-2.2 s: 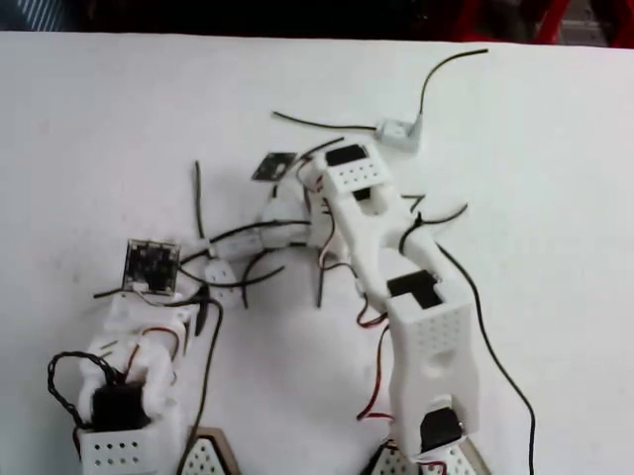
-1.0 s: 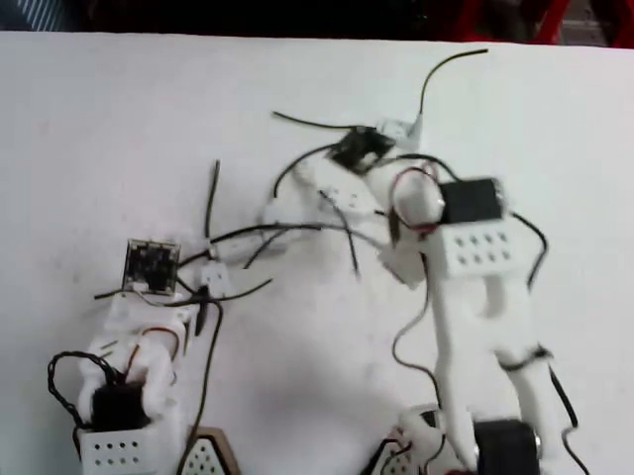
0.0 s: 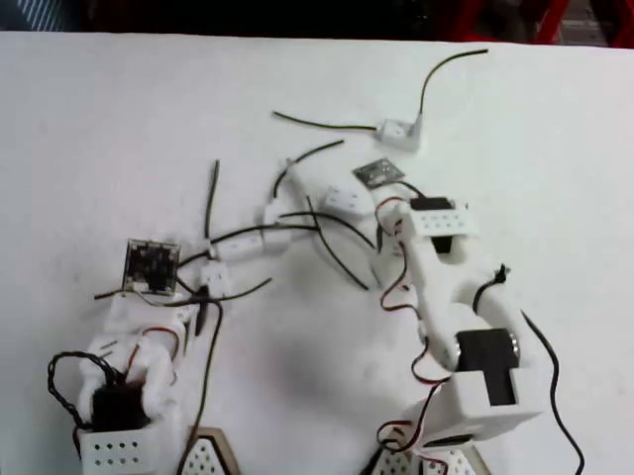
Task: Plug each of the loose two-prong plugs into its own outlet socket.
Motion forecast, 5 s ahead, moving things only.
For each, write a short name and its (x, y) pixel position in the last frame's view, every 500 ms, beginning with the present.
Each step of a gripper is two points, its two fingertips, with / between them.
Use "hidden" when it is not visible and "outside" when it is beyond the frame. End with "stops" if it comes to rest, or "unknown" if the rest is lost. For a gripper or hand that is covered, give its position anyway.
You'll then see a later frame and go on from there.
white plug with black cord: (383, 263) (377, 256) (376, 253) (374, 251) (374, 251) (374, 251) (374, 252) (374, 252) (365, 250) (341, 249) (317, 248)
left gripper: (166, 272)/(204, 285) (166, 272)/(204, 285) (166, 272)/(204, 285) (166, 272)/(204, 285) (166, 272)/(204, 285) (166, 272)/(204, 285) (166, 272)/(204, 285) (166, 272)/(204, 285) (163, 264)/(203, 275) (154, 244)/(199, 249) (145, 224)/(196, 224)
right gripper: (377, 257)/(392, 265) (371, 252)/(386, 260) (370, 250)/(384, 258) (369, 248)/(383, 256) (369, 248)/(383, 256) (369, 249)/(383, 257) (369, 250)/(383, 258) (369, 250)/(383, 257) (358, 250)/(374, 256) (332, 255)/(351, 254) (306, 259)/(328, 253)

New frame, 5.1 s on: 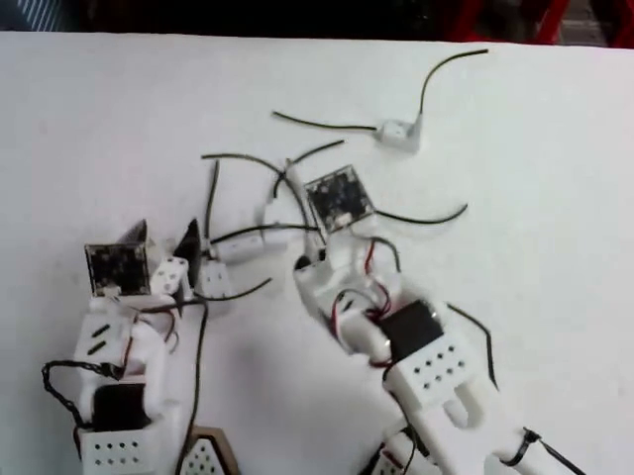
white plug with black cord: (312, 247) (304, 264) (295, 281) (299, 285) (320, 271) (341, 257) (346, 254) (348, 253) (364, 245) (411, 223) (422, 218)
white plug with black cord: (208, 251) (208, 251) (208, 251) (208, 251) hidden hidden hidden hidden hidden hidden (141, 248)
white plug with black cord: (224, 250) (224, 250) (224, 250) (224, 250) hidden hidden hidden hidden hidden (151, 208) (151, 208)
white socket with black cord: (216, 279) (216, 279) (216, 279) (216, 279) (216, 279) (216, 279) (214, 283) (196, 287) hidden hidden hidden
white socket with black cord: (239, 246) (239, 246) (239, 246) (239, 246) (239, 246) (239, 246) (238, 247) (229, 234) (209, 194) (241, 266) hidden
left gripper: (144, 220)/(195, 219) (169, 228)/(221, 234) (195, 236)/(247, 248) (206, 245)/(259, 262) (197, 255)/(250, 272) (188, 265)/(241, 283) (202, 276)/(241, 291) (193, 264)/(210, 274) (183, 237)/(198, 251) (231, 261)/(244, 270) (270, 292)/(286, 305)
right gripper: (301, 260)/(323, 252) (291, 271)/(315, 263) (281, 282)/(306, 274) (283, 282)/(310, 276) (305, 267)/(333, 265) (327, 252)/(356, 253) (332, 249)/(361, 250) (333, 248)/(362, 249) (349, 238)/(379, 241) (398, 211)/(425, 221) (410, 205)/(436, 217)

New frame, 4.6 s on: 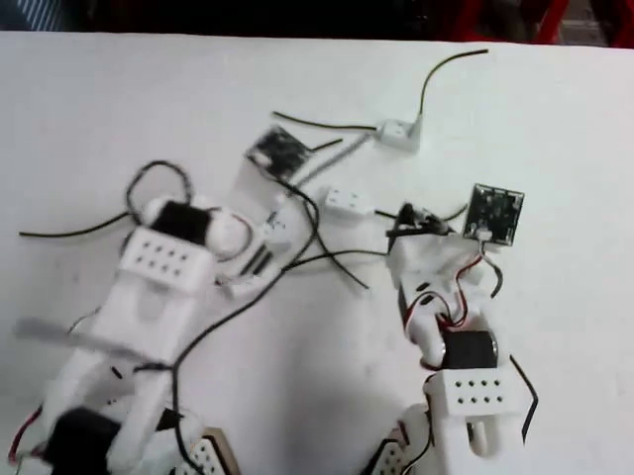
white plug with black cord: (420, 219) (423, 218) (424, 218) (352, 259) (309, 284) hidden hidden hidden hidden hidden hidden
white socket with black cord: hidden hidden (277, 305) (277, 305) (277, 305) (277, 305) (277, 305) (277, 305) (277, 305) (276, 305) (286, 295)
left gripper: (241, 265)/(254, 274) (277, 299)/(294, 313) (269, 287)/(322, 312) (185, 284)/(238, 293) (128, 282)/(178, 281) (119, 282)/(163, 279) stops
right gripper: (407, 206)/(434, 217) (410, 205)/(437, 217) (411, 205)/(438, 217) (338, 252)/(364, 256) (284, 292)/(306, 285) (267, 307)/(285, 293) (261, 302)/(279, 290) (259, 302)/(277, 290) (259, 302)/(276, 290) (257, 303)/(275, 291) (270, 292)/(288, 280)

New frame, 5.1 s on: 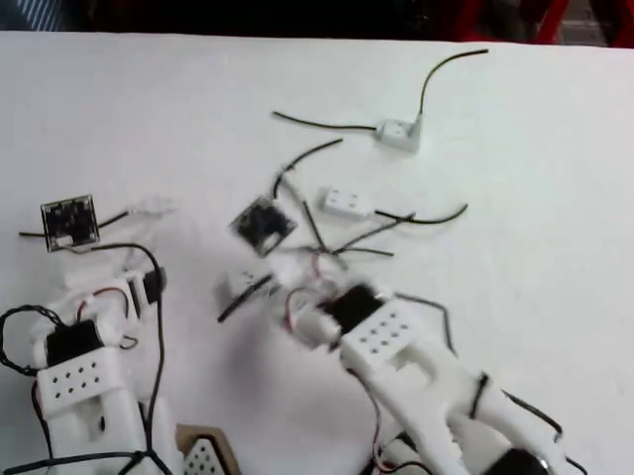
white socket with black cord: (289, 292) hidden hidden (393, 160) stops
left gripper: (119, 282)/(163, 279) (119, 282)/(163, 279) (120, 284)/(164, 282) (120, 284)/(164, 282) (96, 292)/(137, 282) (72, 300)/(109, 282) (84, 277)/(128, 269) (84, 262)/(136, 274) (79, 247)/(124, 263) (85, 232)/(110, 236) (88, 231)/(104, 232)
right gripper: (273, 289)/(291, 277) (362, 180)/(381, 173) (381, 153)/(400, 150) (376, 151)/(398, 149) (302, 188)/(323, 181) (228, 225)/(248, 213) (220, 237)/(240, 226) (268, 222)/(288, 213) (277, 224)/(297, 215) (282, 222)/(301, 214) (285, 221)/(305, 212)

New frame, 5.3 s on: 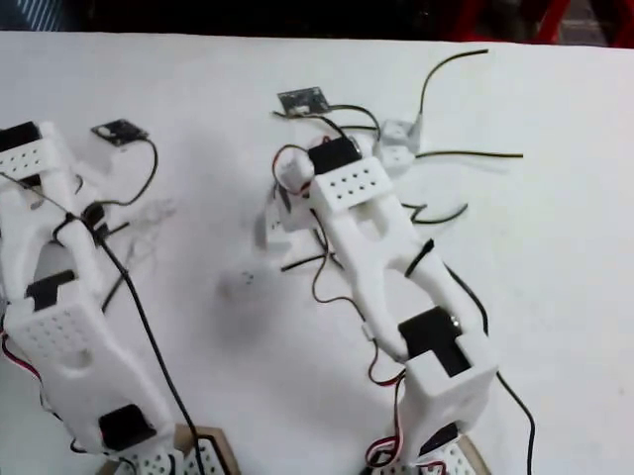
white plug with black cord: (152, 214) (152, 214) (147, 213) (141, 221) (133, 222) (131, 223) (142, 226) hidden hidden (316, 222) (316, 222)
left gripper: (89, 235)/(105, 236) (95, 241)/(130, 257) (99, 237)/(111, 239) (94, 250)/(117, 264) (96, 264)/(135, 290) (100, 267)/(136, 294) (118, 268)/(133, 277) (127, 255)/(142, 262) (220, 256)/(235, 261) (239, 261)/(282, 267) (145, 275)/(194, 286)
right gripper: (286, 221)/(306, 212) (286, 221)/(306, 212) (287, 224)/(307, 215) (287, 224)/(307, 215) (287, 224)/(307, 215) (287, 224)/(307, 215) (314, 208)/(334, 201) (389, 187)/(410, 184) (436, 185)/(457, 185) (449, 184)/(470, 186) (445, 187)/(466, 188)

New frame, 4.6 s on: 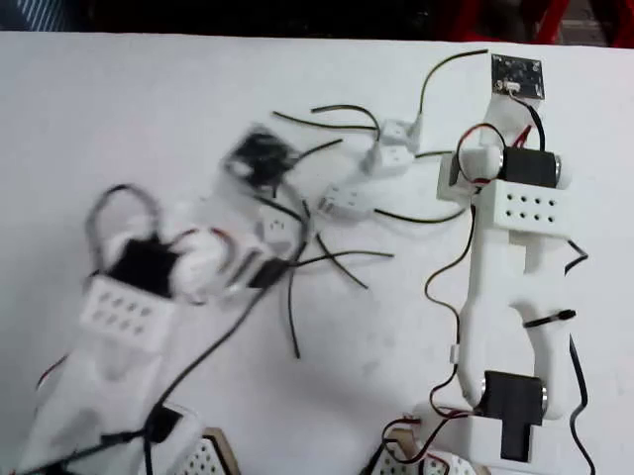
white plug with black cord: hidden (131, 252) (131, 252) (131, 252) (149, 226) (188, 211) (282, 225) (314, 244) (321, 247) stops
left gripper: (238, 262)/(288, 268) (122, 279)/(170, 290) (106, 276)/(145, 292) (119, 272)/(137, 282) (116, 249)/(129, 255) (158, 226)/(172, 232) (258, 230)/(280, 237) (295, 240)/(337, 252) (206, 248)/(259, 250) (148, 293)/(200, 296) (140, 307)/(191, 312)
right gripper: (451, 184)/(472, 186) (443, 187)/(464, 189) (439, 191)/(460, 192) (435, 191)/(456, 192) (435, 191)/(456, 192) (435, 191)/(456, 192) (455, 189)/(476, 190) (459, 187)/(480, 189) (453, 189)/(474, 190) (358, 218)/(378, 212) (328, 249)/(343, 238)

